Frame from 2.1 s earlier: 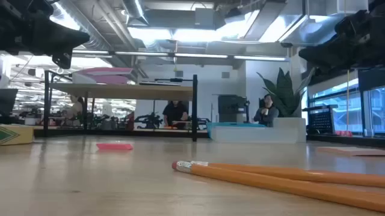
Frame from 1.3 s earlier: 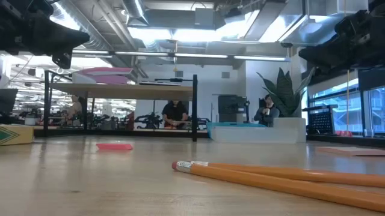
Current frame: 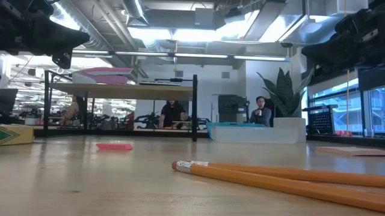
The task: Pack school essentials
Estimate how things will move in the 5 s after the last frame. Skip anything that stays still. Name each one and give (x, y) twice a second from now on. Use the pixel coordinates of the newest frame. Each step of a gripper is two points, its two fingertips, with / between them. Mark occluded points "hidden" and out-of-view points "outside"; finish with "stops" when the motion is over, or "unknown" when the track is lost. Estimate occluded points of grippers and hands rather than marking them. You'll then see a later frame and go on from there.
robot's left gripper: (89, 37)/(89, 37) (89, 4)/(89, 4) outside outside (90, 13)/(90, 13) (90, 5)/(90, 5) (91, 5)/(91, 5) (100, 16)/(99, 8) (114, 44)/(113, 38) (109, 70)/(107, 66) (112, 73)/(110, 69)
robot's right gripper: (303, 50)/(302, 52) (303, 46)/(302, 48) (309, 28)/(307, 30) (299, 32)/(298, 34) (295, 28)/(294, 30) (296, 27)/(295, 29) (296, 27)/(295, 29) (296, 27)/(295, 29) (296, 27)/(295, 29) (296, 27)/(295, 29) (303, 16)/(301, 19)

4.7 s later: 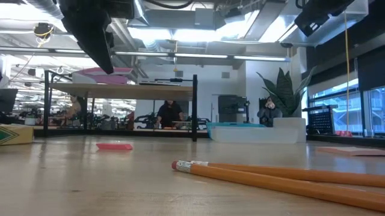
pink eraser: (114, 146) (114, 146) (114, 146) (114, 146) (114, 146) (114, 146) (114, 146) (114, 146) (114, 147) (114, 147) (124, 143)
robot's left gripper: (111, 73)/(109, 69) (113, 73)/(112, 69) (119, 74)/(120, 70) (118, 84)/(117, 77) (117, 117)/(113, 115) (118, 140)/(111, 142) (116, 149)/(109, 152) (115, 150)/(109, 153) (112, 151)/(108, 153) (113, 151)/(110, 152) (128, 142)/(126, 142)

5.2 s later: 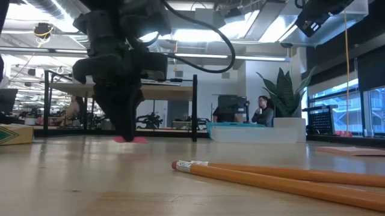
pink eraser: (131, 140) (131, 139) (131, 139) (131, 139) (131, 139) (131, 139) (131, 139) (131, 139) (131, 139) (143, 105) (190, 74)
translucent pencil box with teal lid: (253, 133) (253, 133) (253, 133) (253, 133) (254, 133) (257, 134) (263, 135) (274, 137) (287, 138) stops
pale pink sticky note pad: (354, 151) (354, 151) (354, 151) (354, 151) (354, 151) (354, 151) (354, 151) (365, 152) (379, 154) stops
robot's left gripper: (131, 141)/(129, 140) (132, 140)/(130, 140) (132, 140)/(130, 139) (132, 139)/(131, 139) (132, 139)/(131, 139) (132, 139)/(131, 139) (132, 139)/(131, 139) (132, 139)/(131, 139) (132, 139)/(131, 139) (140, 113)/(139, 111) (192, 67)/(193, 65)
robot's right gripper: (302, 15)/(300, 18) (290, 17)/(288, 19) (272, 81)/(271, 82) (267, 118)/(267, 118) (267, 129)/(267, 129) (268, 129)/(268, 129) (275, 130)/(274, 130) (288, 130)/(287, 130) (307, 129)/(305, 129) (288, 84)/(287, 86) (274, 5)/(273, 8)

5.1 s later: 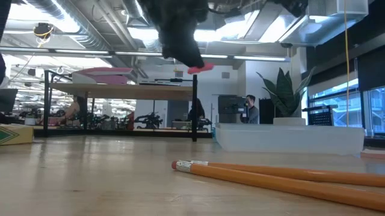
pink eraser: (200, 68) (236, 94) (238, 109) (239, 124) (239, 125) hidden hidden hidden hidden hidden hidden
robot's left gripper: (200, 70)/(202, 67) (235, 95)/(237, 94) (237, 125)/(239, 125) (235, 125)/(238, 125) (235, 126)/(237, 126) (235, 126)/(238, 126) (214, 100)/(218, 98) (147, 72)/(151, 68) (80, 44)/(78, 35) (20, 8)/outside outside
robot's right gripper: outside/(275, 1) (282, 7)/(281, 9) (282, 7)/(281, 9) (282, 7)/(281, 9) (282, 7)/(281, 9) (282, 7)/(281, 9) (282, 6)/(281, 9) outside/(285, 1) outside outside outside

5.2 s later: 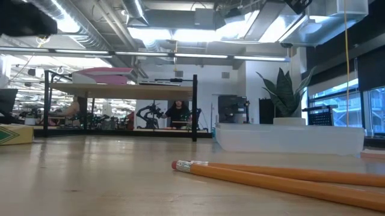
pink-handled scissors: hidden hidden hidden hidden hidden hidden hidden hidden (27, 132) (106, 101) (190, 67)
robot's left gripper: outside outside outside outside outside outside outside outside (69, 130)/(69, 130) (147, 97)/(147, 97) (213, 59)/(213, 59)
robot's right gripper: outside outside outside outside outside outside outside outside outside outside (320, 17)/(318, 19)

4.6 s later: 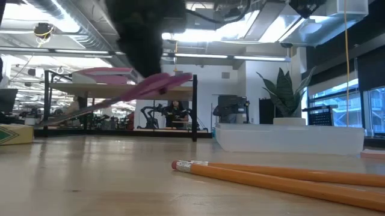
translucent pencil box with teal lid: (289, 139) (289, 139) (289, 139) (289, 139) (289, 139) (291, 140) (298, 141) (302, 141) stops
pink-handled scissors: (125, 97) (206, 60) (206, 64) (205, 64) (205, 65) (205, 65) (205, 65) (205, 65) (207, 64) (234, 49) (258, 52)
robot's left gripper: (163, 91)/(163, 91) (219, 54)/(219, 54) (225, 50)/(225, 50) (225, 50)/(225, 50) (224, 50)/(225, 50) (224, 51)/(224, 51) (224, 51)/(224, 51) (224, 52)/(224, 52) (224, 52)/(224, 52) (242, 29)/(242, 29) (269, 39)/(269, 38)
robot's right gripper: (304, 1)/(302, 4) (320, 17)/(318, 19) (320, 46)/(318, 47) (301, 81)/(300, 82) (301, 119)/(300, 120) (321, 138)/(319, 139) (345, 140)/(342, 142) (342, 110)/(339, 113) (318, 81)/(315, 83) (300, 25)/(298, 28) (304, 0)/(302, 3)

